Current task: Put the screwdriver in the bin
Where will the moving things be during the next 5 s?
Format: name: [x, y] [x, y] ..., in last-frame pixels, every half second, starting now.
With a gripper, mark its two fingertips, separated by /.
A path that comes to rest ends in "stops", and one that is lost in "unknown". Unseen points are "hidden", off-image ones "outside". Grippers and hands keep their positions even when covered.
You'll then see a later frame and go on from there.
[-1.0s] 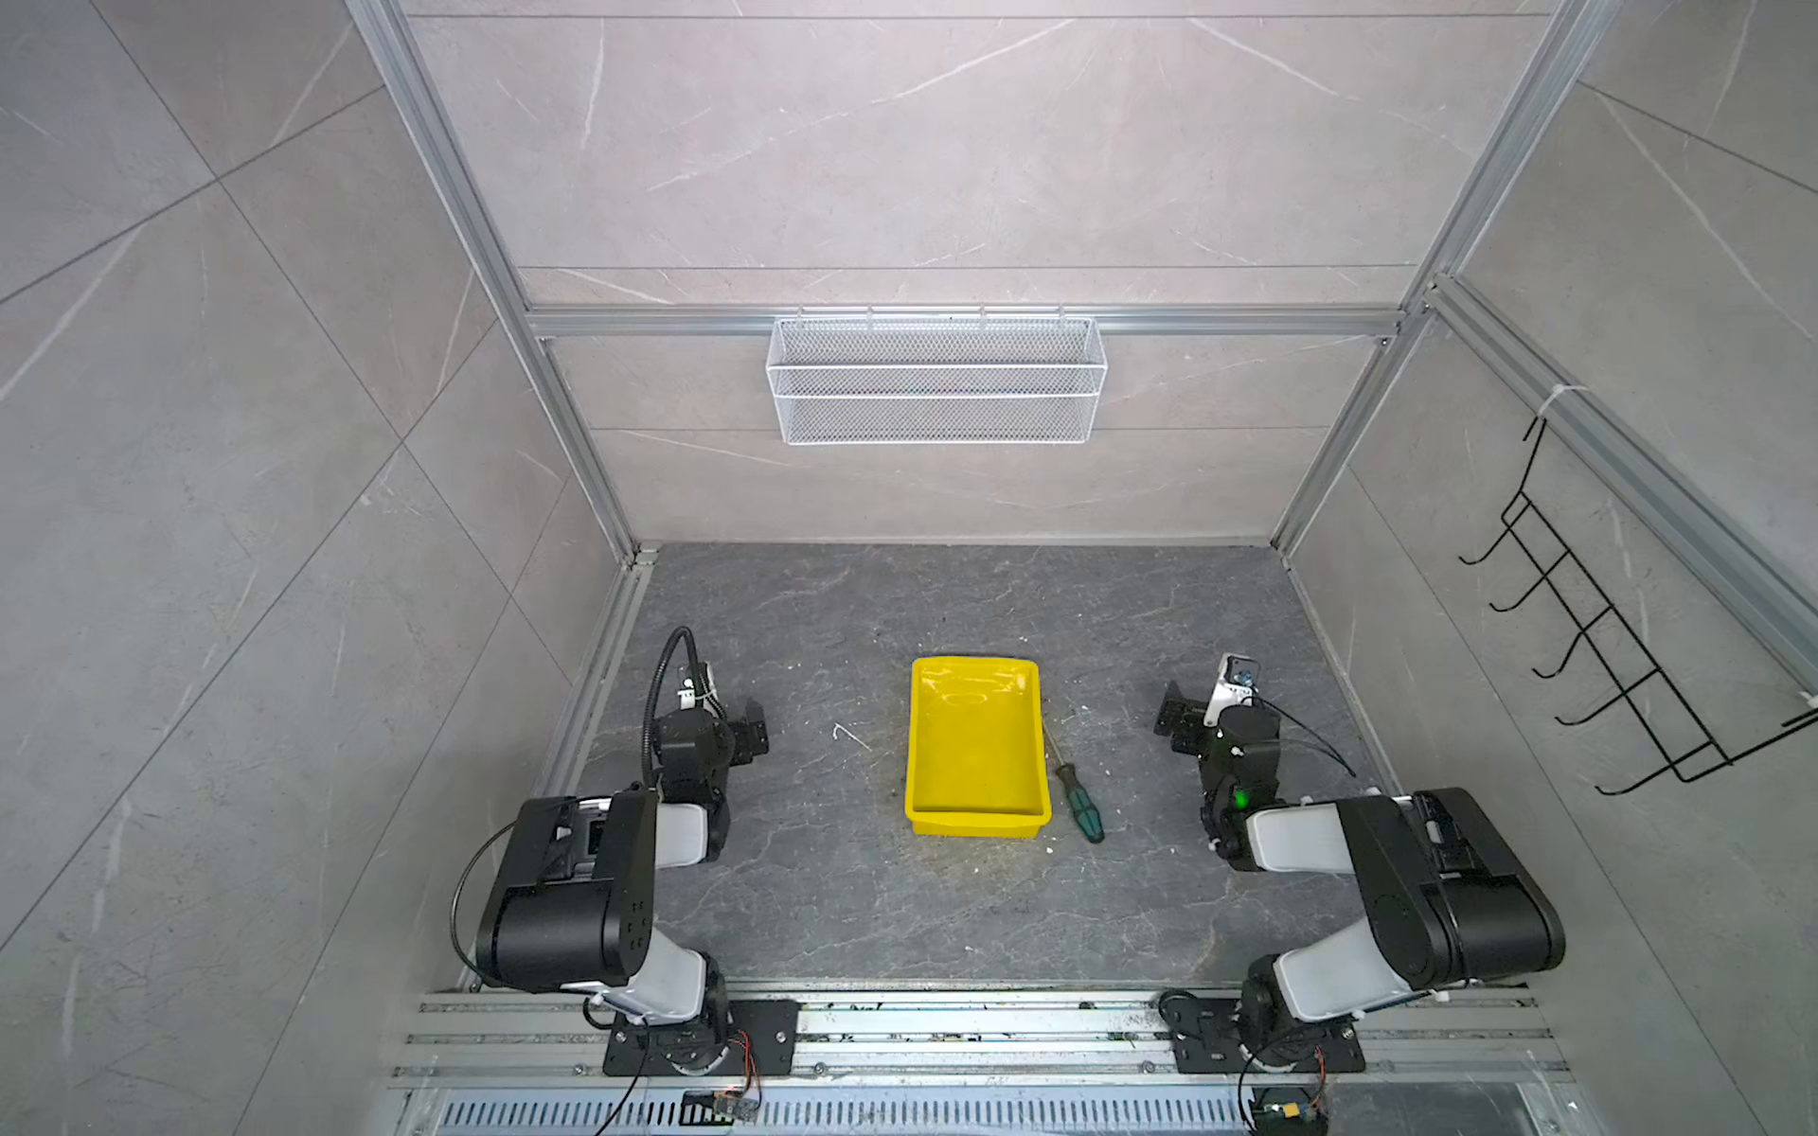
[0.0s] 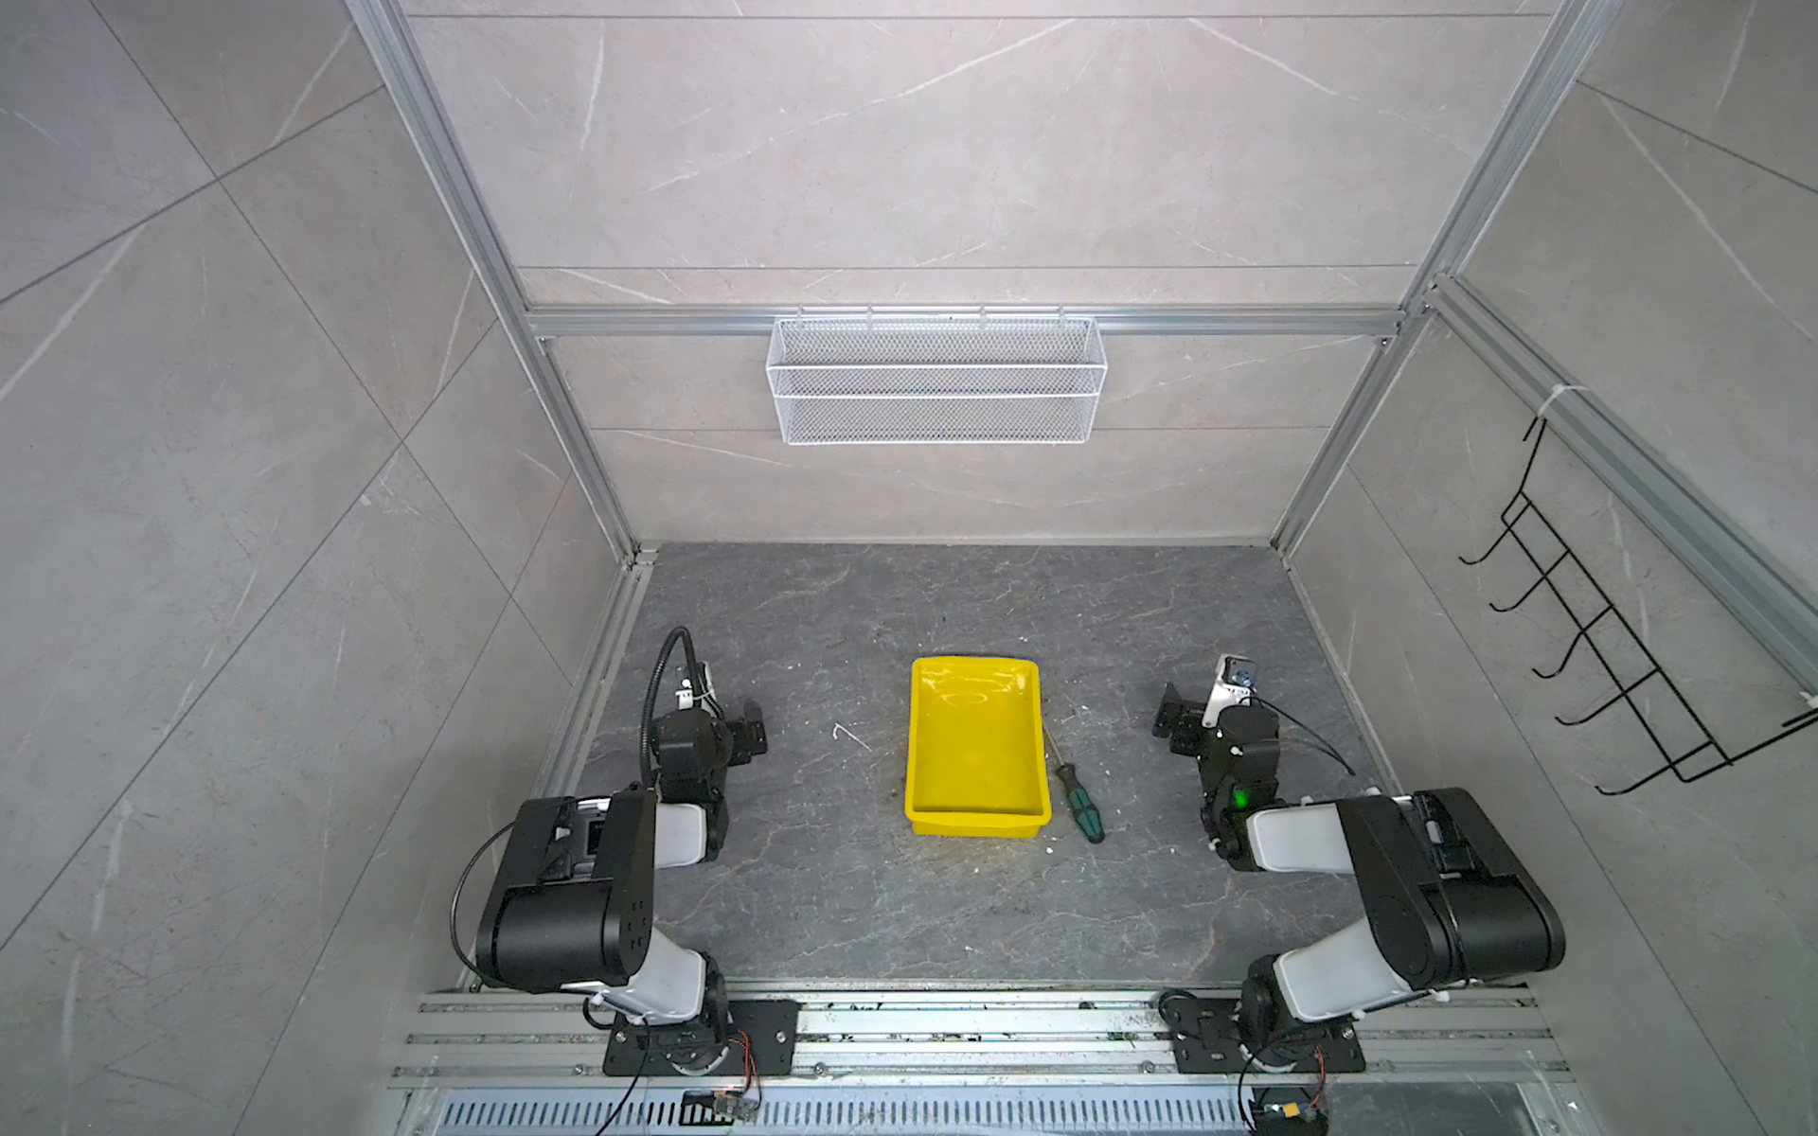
green-handled screwdriver: [1074, 790] [1074, 790] [1074, 790] [1074, 790] [1074, 790] [1074, 790] [1077, 778] [1080, 772] [1049, 732] [1001, 726] [977, 742]
left gripper: [679, 710]/[756, 707] [642, 662]/[730, 656] [668, 626]/[750, 625] [753, 654]/[823, 663] [767, 656]/[832, 667] stops
right gripper: [1168, 693]/[1239, 696] [1162, 687]/[1233, 687] [1127, 646]/[1193, 639] [1077, 715]/[1132, 700] [1066, 782]/[1112, 766] [1068, 801]/[1105, 790] [1074, 795]/[1096, 787] [1077, 790]/[1099, 781] [1048, 752]/[1071, 742] [1003, 749]/[1026, 737] [979, 765]/[1002, 754]

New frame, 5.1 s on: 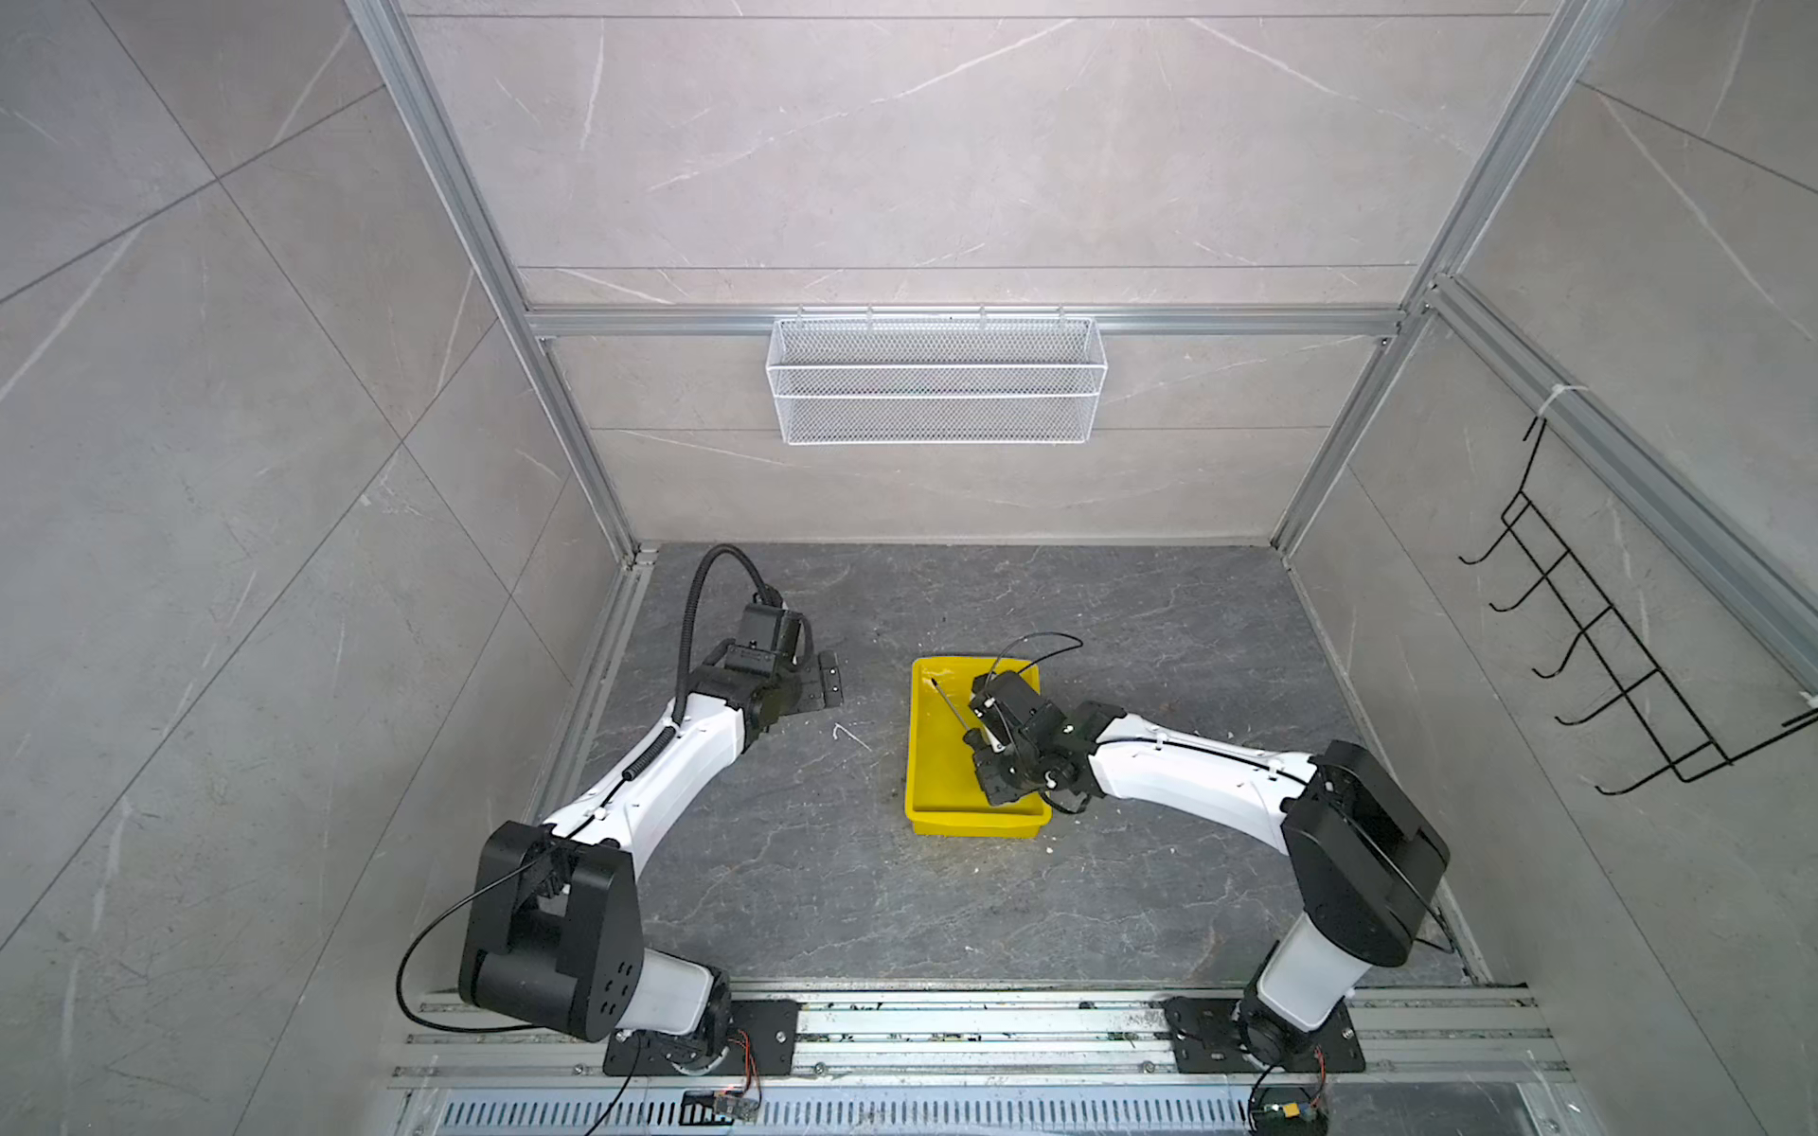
left gripper: [770, 653]/[832, 665] [767, 659]/[829, 670] [760, 661]/[828, 672] [729, 665]/[814, 669] [674, 694]/[779, 680] [664, 717]/[754, 706] stops
right gripper: [977, 767]/[1000, 755] [974, 775]/[997, 764] [972, 773]/[1009, 755] [995, 728]/[1045, 708] [1097, 675]/[1159, 667] [1170, 688]/[1238, 689] [1181, 703]/[1250, 706] [1166, 695]/[1236, 697] stops

